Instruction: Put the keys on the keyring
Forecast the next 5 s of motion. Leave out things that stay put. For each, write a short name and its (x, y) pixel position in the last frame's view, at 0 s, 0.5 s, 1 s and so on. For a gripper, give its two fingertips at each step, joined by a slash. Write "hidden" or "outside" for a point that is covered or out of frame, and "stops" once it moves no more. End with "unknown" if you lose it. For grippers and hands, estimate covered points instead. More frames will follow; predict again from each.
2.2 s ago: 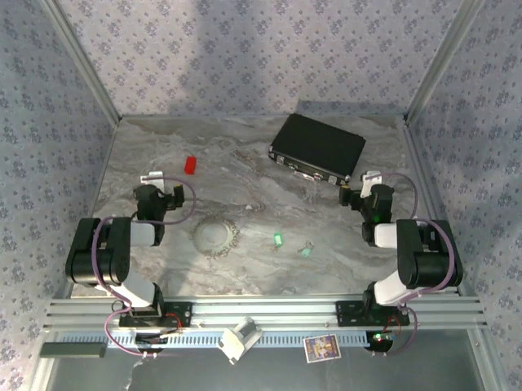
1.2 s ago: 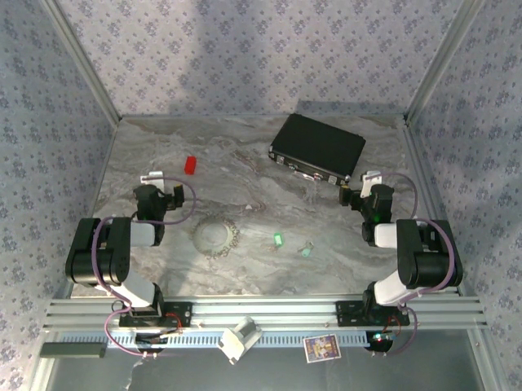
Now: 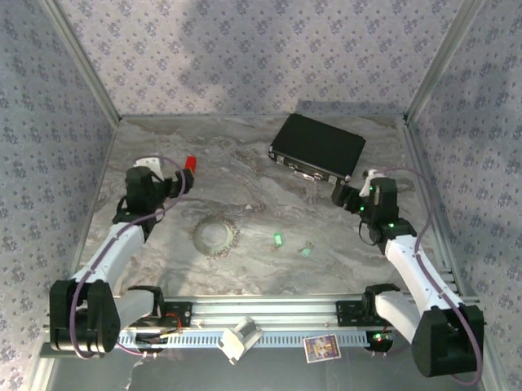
large metal keyring with clips: (215, 236) (215, 236) (215, 236) (215, 236) (215, 236) (216, 235) (218, 232) (222, 223) (236, 208) (241, 227) (251, 239)
robot's left gripper: (162, 177)/(187, 172) (187, 220)/(206, 213) (192, 257)/(205, 251) (202, 258)/(210, 254) (205, 256)/(210, 255) (207, 257)/(209, 256) (209, 251)/(209, 251) (217, 224)/(218, 224) (226, 199)/(226, 199) (232, 206)/(232, 206) (246, 227)/(246, 227)
robot's right gripper: (337, 189)/(356, 195) (290, 235)/(307, 233) (275, 226)/(293, 224) (276, 224)/(292, 223) (277, 225)/(292, 223) (278, 222)/(292, 221) (279, 221)/(293, 220) (283, 214)/(296, 213) (279, 194)/(292, 191) (274, 195)/(289, 183) (265, 229)/(269, 213)

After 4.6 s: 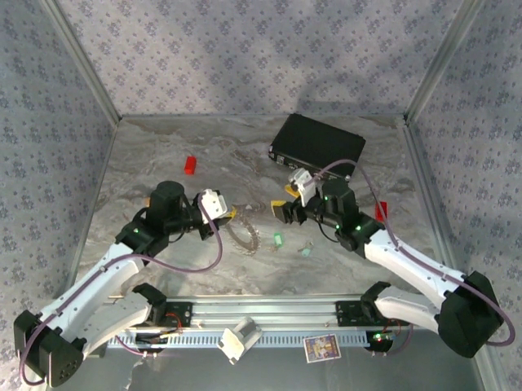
large metal keyring with clips: (241, 232) (253, 241) (257, 247) (248, 247) (254, 244) (260, 243) (257, 243) stops
robot's left gripper: (235, 211)/(235, 211) (248, 231)/(248, 231) (251, 232)/(251, 233) (252, 234)/(252, 234) (244, 223)/(247, 239) (246, 226)/(249, 237) (251, 233)/(252, 238) (249, 236)/(250, 236) (250, 236)/(250, 236) (251, 235)/(251, 235) (245, 227)/(250, 238)
robot's right gripper: (272, 202)/(285, 189) (264, 232)/(266, 218) (259, 239)/(259, 230) (254, 238)/(255, 233) (254, 232)/(254, 232) (256, 231)/(256, 231) (256, 234)/(256, 234) (259, 234)/(259, 227) (258, 238)/(258, 230) (252, 234)/(252, 232) (254, 234)/(254, 234)

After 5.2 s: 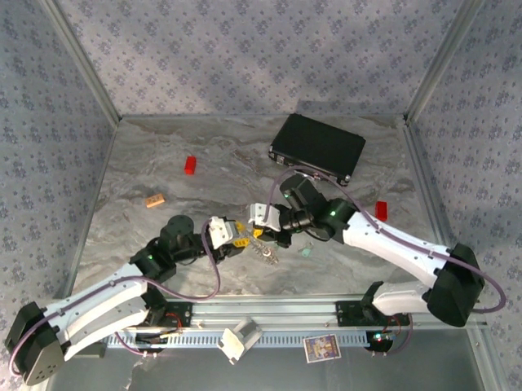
large metal keyring with clips: (260, 245) (252, 249) (249, 248) (255, 249) stops
robot's left gripper: (245, 229)/(249, 239) (248, 235)/(250, 241) (251, 238)/(251, 238) (253, 237)/(253, 237) (254, 237)/(254, 237) (249, 233)/(252, 242) (252, 237)/(253, 244) (251, 240)/(253, 246) stops
robot's right gripper: (254, 233)/(254, 233) (251, 238)/(251, 238) (256, 239)/(256, 229) (257, 238)/(258, 230) (255, 234)/(255, 234) (257, 233)/(257, 233) (256, 243)/(256, 243) (254, 244)/(254, 244) (252, 243)/(252, 243) (262, 246)/(262, 238) (256, 242)/(257, 237)

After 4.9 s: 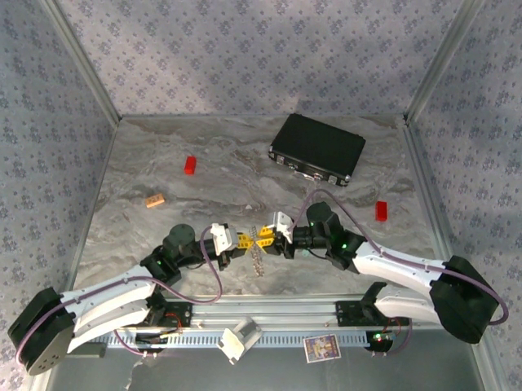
robot's right gripper: (257, 242)/(258, 236) (256, 242)/(256, 242) (258, 244)/(258, 244) (257, 248)/(257, 248) (258, 251)/(258, 247) (262, 250)/(262, 244) (259, 247)/(259, 247) (259, 248)/(259, 248) (262, 248)/(264, 235) (287, 235)/(294, 232) (289, 241)/(299, 239)

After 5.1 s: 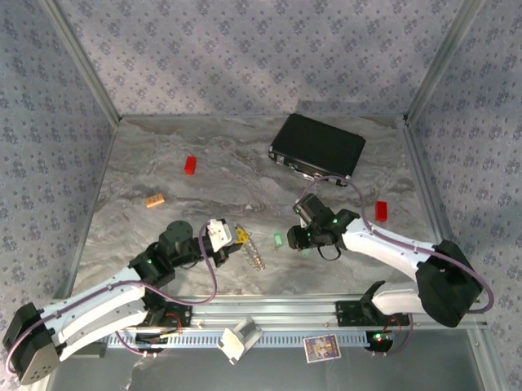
key with green tag: (305, 249) (305, 249) (304, 248) (303, 248) (298, 246) stops
robot's right gripper: (292, 240)/(302, 239) (309, 244)/(319, 243) (306, 242)/(312, 240) (307, 238)/(307, 238) (294, 235)/(294, 235) stops

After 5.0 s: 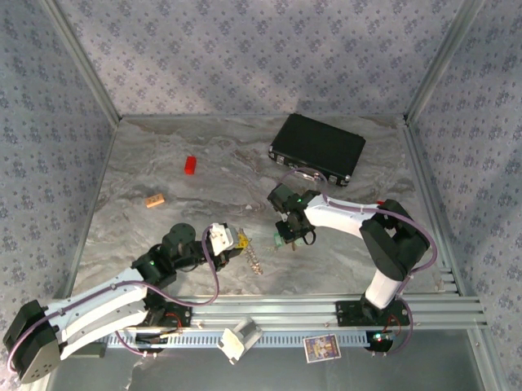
key with green tag: (297, 242) hidden hidden (277, 235) (267, 243) (257, 244) (256, 243) stops
robot's right gripper: (290, 235)/(292, 234) (291, 235)/(291, 235) (287, 222)/(287, 222) (278, 228)/(278, 228) (267, 239)/(267, 239) (259, 242)/(259, 242) (258, 239)/(258, 239) (258, 237)/(258, 237) (258, 235)/(258, 235) (257, 235)/(257, 235) (265, 243)/(269, 231)

